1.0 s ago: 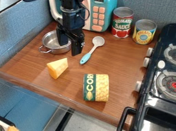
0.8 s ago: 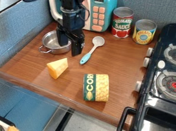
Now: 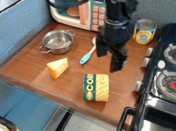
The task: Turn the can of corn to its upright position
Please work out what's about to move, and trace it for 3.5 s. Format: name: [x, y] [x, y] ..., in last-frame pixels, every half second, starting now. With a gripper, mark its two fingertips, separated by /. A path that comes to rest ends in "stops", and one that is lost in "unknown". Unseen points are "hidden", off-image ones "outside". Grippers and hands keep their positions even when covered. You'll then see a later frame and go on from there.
green and yellow corn can: [96, 88] [96, 88] [96, 88] [96, 87] [98, 84] [96, 84] [83, 86] [83, 86]
black robot gripper: [101, 56]/[115, 71] [107, 65]/[119, 83] [113, 80]/[125, 99] [108, 79]/[119, 99] [109, 76]/[120, 95] [110, 77]/[121, 96] [115, 93]/[125, 113] [114, 86]/[126, 107]

